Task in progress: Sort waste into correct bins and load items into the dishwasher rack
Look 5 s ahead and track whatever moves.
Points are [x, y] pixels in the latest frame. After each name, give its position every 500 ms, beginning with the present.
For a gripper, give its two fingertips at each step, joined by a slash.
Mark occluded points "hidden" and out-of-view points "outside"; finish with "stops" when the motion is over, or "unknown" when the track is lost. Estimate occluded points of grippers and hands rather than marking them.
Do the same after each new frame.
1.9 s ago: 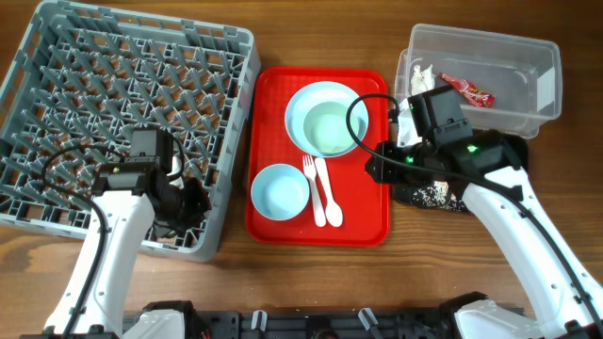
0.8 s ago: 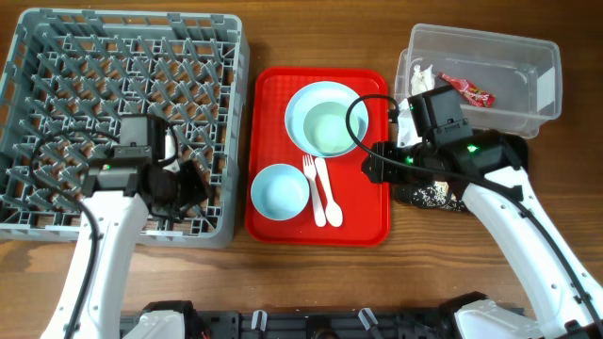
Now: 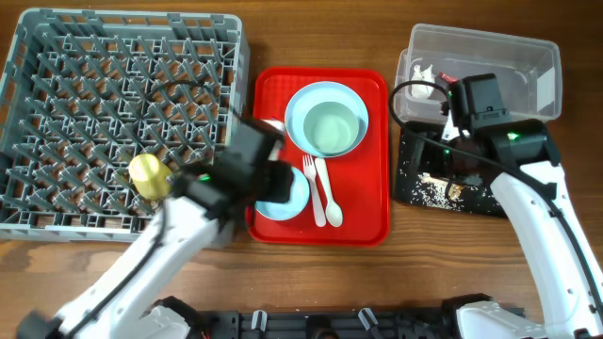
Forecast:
light blue bowl: [280, 192] [279, 197] [277, 195] hidden [167, 89] [180, 89] [169, 89] [163, 90] [151, 98] [146, 110] hidden
robot's left gripper: [271, 175]/[291, 177] [297, 208]/[311, 212] [304, 205]/[304, 205] [294, 139]/[294, 139] [191, 87]/[191, 87] [187, 81]/[187, 81] [172, 84]/[172, 84] [164, 88]/[164, 88] [164, 111]/[167, 106] [152, 133]/[155, 123] [155, 123]/[165, 114]

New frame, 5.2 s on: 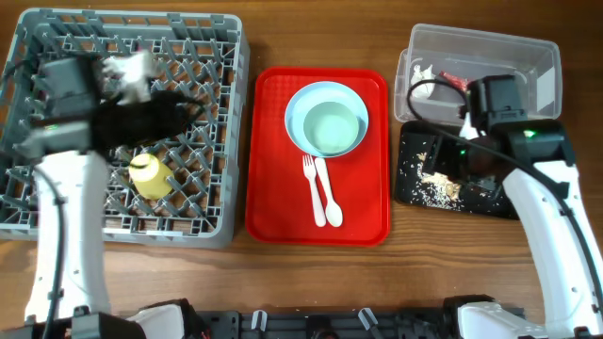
light green bowl: [331, 127] [331, 127] [330, 126] [328, 125] [293, 113] [250, 99] [207, 84] [192, 87] [184, 94] [179, 97] [177, 97]
robot's left gripper: [197, 109]/[212, 105] [312, 104]/[337, 115] [330, 142]/[348, 151] [335, 143]/[335, 143] [322, 108]/[322, 108] [230, 65]/[230, 65] [203, 73]/[203, 73] [183, 78]/[187, 72] [157, 84]/[163, 67] [150, 83]/[167, 63] [230, 153]/[273, 134]
robot's right gripper: [427, 162]/[461, 174] [433, 162]/[470, 177] [433, 162]/[470, 177] [433, 163]/[470, 178] stops

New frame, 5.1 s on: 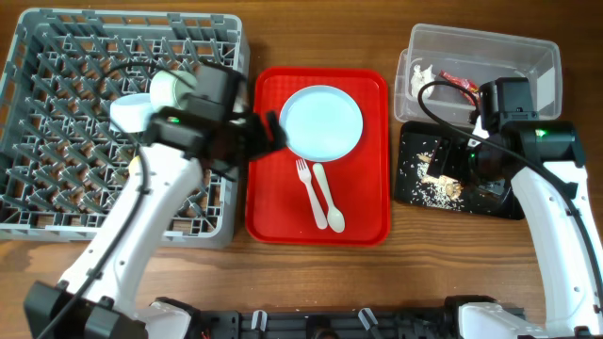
white plastic fork: [312, 194] [312, 194] [312, 194] [310, 195] [308, 196] [300, 191] [289, 185] [256, 156] [214, 141] hidden hidden
robot's left gripper: [245, 156]/[289, 138] [281, 183]/[323, 165] [282, 193]/[313, 180] [291, 199]/[313, 191] [296, 196]/[308, 192] [299, 195]/[304, 193] [296, 196]/[297, 196] [263, 139]/[263, 138] [204, 125]/[204, 125] [191, 133]/[225, 133] [230, 132]/[266, 131]

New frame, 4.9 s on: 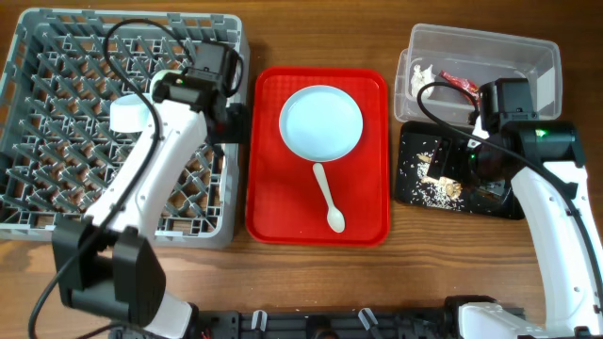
white plastic spoon: [329, 198] [329, 198] [329, 198] [328, 198] [320, 200] [286, 170] [231, 142] [214, 142] [215, 150] stops
robot's left gripper: [203, 132]/[240, 132] [291, 163]/[326, 156] [313, 198]/[342, 193] [321, 199]/[330, 198] [318, 200]/[320, 200] [288, 159]/[288, 159] [214, 131]/[214, 131] [208, 137]/[213, 137] [201, 138]/[223, 137] [270, 99]/[304, 104] [320, 139]/[351, 152]

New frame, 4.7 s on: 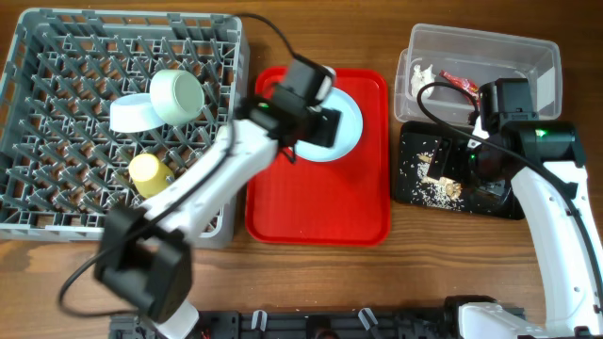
light blue plate: [321, 123] [321, 123] [315, 128] [306, 135] [298, 143] [286, 127] [258, 116] [230, 104] [224, 107] stops
robot's left gripper: [307, 119]/[338, 129] [320, 146]/[347, 158] [325, 168]/[329, 170] [329, 169]/[330, 169] [332, 164]/[332, 165] [315, 107]/[315, 107] [250, 65]/[250, 65] [232, 76]/[240, 74] [189, 88]/[225, 74] [150, 167]/[195, 142] [165, 169]/[216, 158]
robot's right gripper: [432, 169]/[472, 183] [432, 169]/[472, 183] [432, 169]/[472, 183] [432, 169]/[472, 183] [432, 169]/[472, 183] [432, 169]/[472, 183] [432, 169]/[472, 183] [432, 169]/[472, 183] [429, 155]/[469, 168] [405, 135]/[450, 138] [424, 154]/[475, 156]

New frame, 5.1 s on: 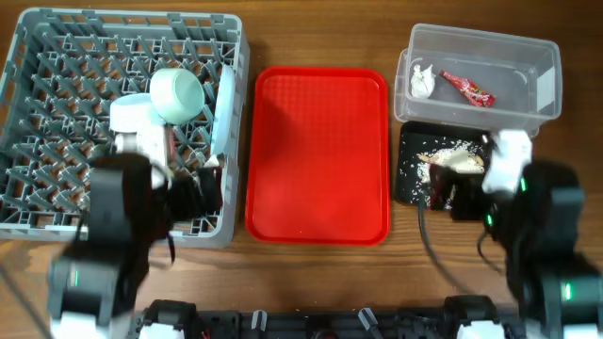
robot's left gripper: [166, 176]/[218, 169] [157, 200]/[210, 196] [157, 201]/[210, 196] [157, 201]/[210, 196] [157, 201]/[210, 196] [157, 201]/[210, 196] [157, 201]/[210, 196] [157, 201]/[210, 196] [157, 201]/[210, 196] [148, 200]/[198, 191] [152, 175]/[201, 173]
robot's right gripper: [431, 165]/[484, 166] [444, 176]/[500, 177] [444, 176]/[500, 177] [459, 179]/[521, 177] [443, 167]/[498, 162] [431, 168]/[483, 162] [417, 176]/[465, 169] stops

